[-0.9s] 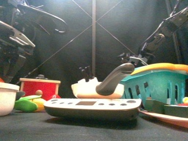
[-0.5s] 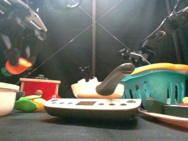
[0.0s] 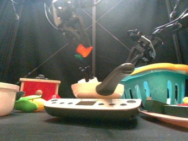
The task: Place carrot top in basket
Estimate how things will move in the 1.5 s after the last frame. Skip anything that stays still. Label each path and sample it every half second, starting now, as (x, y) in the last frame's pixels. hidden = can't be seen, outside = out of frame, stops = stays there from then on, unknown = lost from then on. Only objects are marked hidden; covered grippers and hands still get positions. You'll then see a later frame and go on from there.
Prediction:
toy carrot top: (84, 52) (117, 60) hidden hidden
robot's left gripper: (73, 39) (109, 48) (126, 59) (126, 66)
robot's right gripper: (132, 65) (140, 59) (144, 61) (144, 61)

